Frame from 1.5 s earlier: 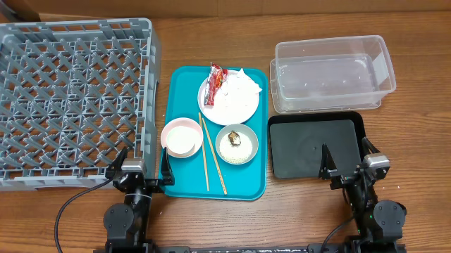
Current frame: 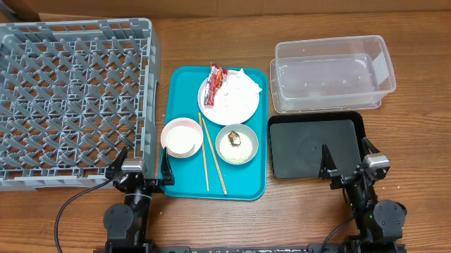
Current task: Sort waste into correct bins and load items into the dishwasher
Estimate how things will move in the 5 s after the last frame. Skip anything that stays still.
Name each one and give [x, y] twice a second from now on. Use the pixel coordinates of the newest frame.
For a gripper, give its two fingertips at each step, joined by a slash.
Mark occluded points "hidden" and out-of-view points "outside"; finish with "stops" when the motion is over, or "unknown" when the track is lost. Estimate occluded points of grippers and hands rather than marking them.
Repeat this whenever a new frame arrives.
robot's left gripper: [127, 148]/[165, 148] [127, 148]/[165, 148] [127, 148]/[165, 148] [128, 149]/[165, 148] [124, 151]/[162, 149] [125, 151]/[163, 148] [124, 152]/[161, 148] [121, 152]/[159, 148] stops
robot's right gripper: [324, 145]/[362, 139] [324, 145]/[362, 139] [324, 145]/[362, 139] [324, 144]/[362, 139] [327, 142]/[362, 141] [325, 125]/[361, 129] [310, 108]/[342, 110] [262, 80]/[295, 77] [225, 93]/[254, 83] [224, 102]/[251, 93] [241, 104]/[241, 104]

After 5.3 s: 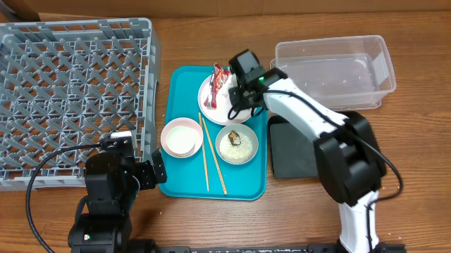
crumpled white napkin: [233, 84] [290, 30] [297, 77] stops
crumpled white napkin: hidden [245, 87] [245, 87] [245, 87] hidden hidden hidden [325, 80] hidden [327, 75] [327, 75]
red snack wrapper: [216, 84] [216, 86] [216, 86] [216, 86] [214, 86] [225, 70] [236, 54] [284, 67] [297, 77] stops
robot's left gripper: [121, 156]/[159, 151] [121, 156]/[159, 151] [121, 156]/[159, 151] [121, 155]/[159, 151] [121, 155]/[159, 151] [121, 156]/[159, 151] [121, 156]/[159, 151] [121, 156]/[159, 151] [121, 156]/[159, 151] [110, 161]/[149, 154] [100, 159]/[136, 147]
robot's right gripper: [242, 98]/[242, 98] [292, 53]/[295, 53] [268, 44]/[300, 48] [216, 70]/[247, 66] [209, 91]/[238, 86] [219, 98]/[231, 95] [236, 75]/[236, 75] [297, 52]/[317, 56] [301, 63]/[337, 71] [309, 95]/[347, 103] [289, 114]/[324, 117]

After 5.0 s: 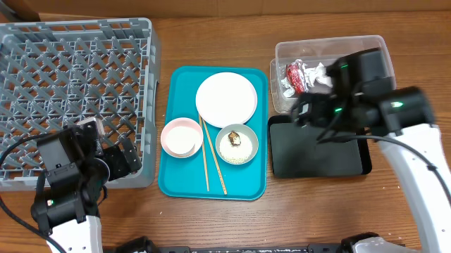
grey bowl: [237, 144] [237, 144] [237, 144] hidden hidden hidden hidden [282, 127] [286, 134] [299, 129] [302, 130]
white rice: [235, 148] [235, 148] hidden hidden hidden hidden hidden [289, 132] [301, 147] [307, 151] [307, 149]
brown food scrap: [235, 138] hidden hidden hidden hidden hidden hidden [288, 127] hidden [319, 141] [319, 141]
robot's right gripper: [289, 114]/[324, 117] [223, 146]/[251, 137] [211, 153]/[225, 148] [214, 157]/[221, 154] [221, 154]/[222, 153] [231, 151]/[231, 151] [247, 121]/[247, 121] [273, 119]/[273, 119] [285, 124]/[285, 124] [303, 116]/[303, 116] [311, 112]/[311, 112]

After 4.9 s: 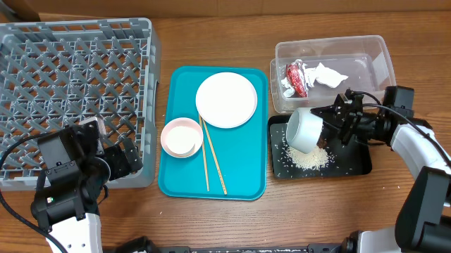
grey bowl: [304, 130] [291, 128] [275, 124] [254, 114] [232, 103] hidden hidden [228, 108] stops
white cup: [181, 140] [181, 140] [181, 140] [181, 140] [181, 140] [181, 140] [181, 140] [184, 140] [199, 121] [221, 100] [234, 94]
robot's left gripper: [102, 160]/[138, 147] [102, 160]/[138, 147] [102, 160]/[138, 147] [102, 159]/[138, 147] [102, 159]/[138, 147] [102, 159]/[138, 147] [102, 159]/[138, 147] [102, 159]/[138, 147] [102, 159]/[138, 147] [108, 147]/[142, 136] [173, 106]/[198, 117]
robot's right gripper: [310, 113]/[310, 113] [302, 113]/[302, 113] [268, 112]/[268, 112] [227, 96]/[227, 96] [220, 109]/[220, 109] [219, 126]/[229, 121] [196, 125]/[212, 118] [190, 144]/[202, 140] [203, 136]/[203, 136] [252, 94]/[252, 94] [247, 100]/[247, 100]

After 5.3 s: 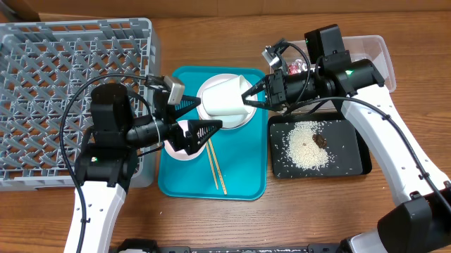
white cup: [227, 97] [222, 102] [221, 104] [219, 105] [181, 103] [105, 127] [81, 142] [77, 147] [83, 143] [87, 141] hidden
robot's left gripper: [200, 101]/[220, 122] [216, 99]/[228, 126] [218, 95]/[227, 120] [218, 97]/[227, 119] [172, 99]/[188, 106] [87, 139]/[103, 127] [64, 164]/[81, 146] [65, 149]/[83, 133] [73, 149]/[90, 134] [67, 151]/[94, 127] [102, 107]/[136, 96]
robot's right gripper: [241, 101]/[241, 101] [233, 108]/[233, 108] [233, 110]/[233, 110] [233, 108]/[234, 110] [278, 105]/[291, 109] [344, 108]/[359, 115] [345, 109]/[362, 116] [345, 110]/[362, 118] [345, 111]/[362, 119] [341, 112]/[366, 123] [340, 112]/[367, 124]

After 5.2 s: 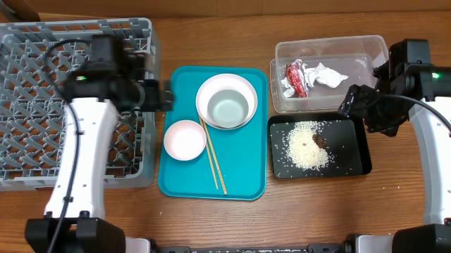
pink bowl: [185, 140] [185, 140] [185, 140] [183, 140] [182, 136] [151, 105] [136, 89] [125, 80] [118, 84] [105, 95] [106, 115]
robot's left gripper: [139, 100]/[174, 98] [187, 117]/[212, 125] [201, 145]/[211, 148] [200, 149]/[207, 151] [201, 147]/[201, 147] [178, 102]/[178, 102] [142, 78]/[142, 78] [135, 82]/[135, 82] [125, 86]/[125, 86] [109, 101]/[116, 97] [100, 112]/[117, 100]

